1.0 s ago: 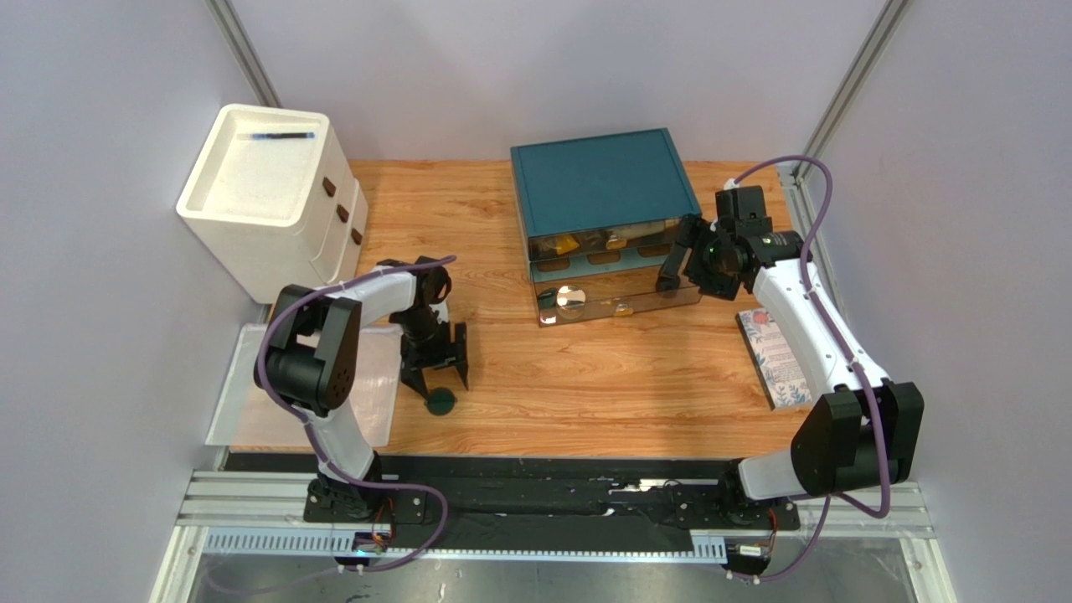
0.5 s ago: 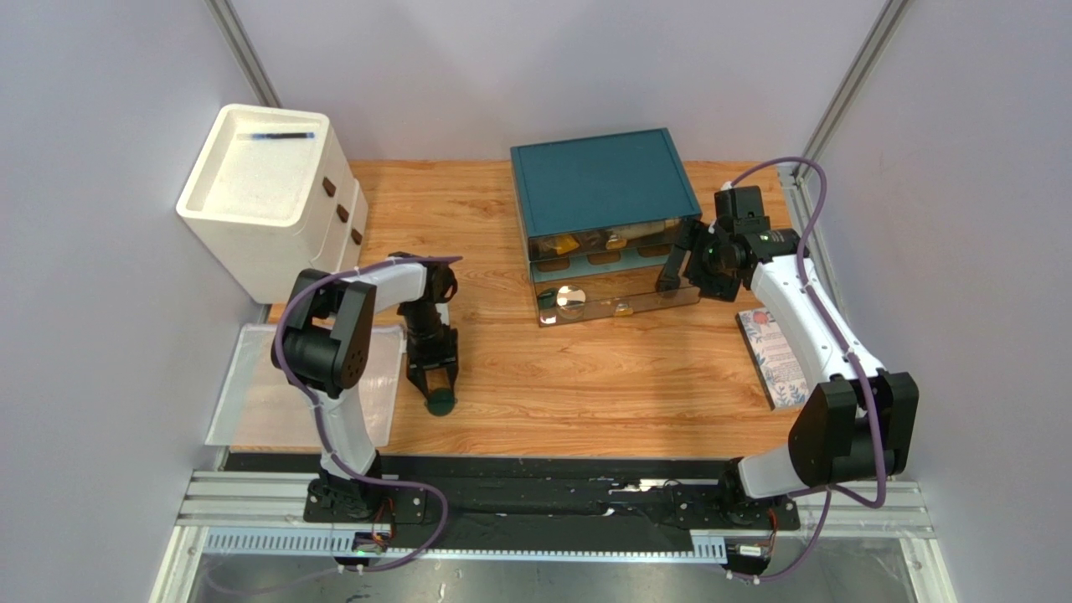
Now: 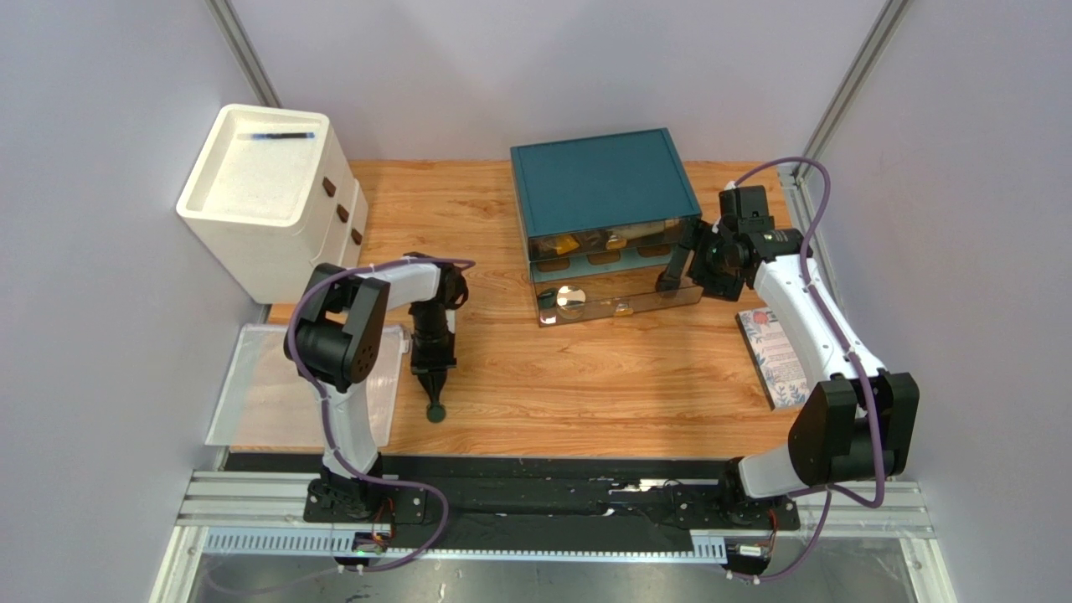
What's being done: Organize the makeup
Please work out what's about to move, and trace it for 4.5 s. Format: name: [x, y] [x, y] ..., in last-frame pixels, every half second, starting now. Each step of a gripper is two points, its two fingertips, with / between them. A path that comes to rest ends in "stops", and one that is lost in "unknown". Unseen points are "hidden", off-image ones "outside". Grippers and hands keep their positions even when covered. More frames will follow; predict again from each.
dark green round compact: [435, 412] [510, 318] [565, 278] [611, 276] [615, 273] [615, 272] [615, 269] hidden hidden hidden
clear organizer drawer: [616, 291] [616, 291] [616, 291] [616, 291] [616, 291] [616, 291] [615, 286] [606, 246] stops
robot's left gripper: [438, 403]/[438, 403] [517, 292]/[517, 292] [556, 277]/[558, 276] [552, 264]/[591, 256] [566, 225]/[566, 225] [565, 197]/[565, 197] [569, 198]/[569, 198] [570, 205]/[570, 205] [570, 206]/[570, 206] [550, 180]/[553, 179]
robot's right gripper: [664, 277]/[700, 292] [667, 275]/[702, 290] [666, 275]/[701, 290] [666, 275]/[700, 290] [665, 287]/[695, 304] [660, 321]/[660, 321] [646, 325]/[646, 325] [628, 254]/[628, 254] [630, 260]/[630, 260] [701, 225]/[701, 225]

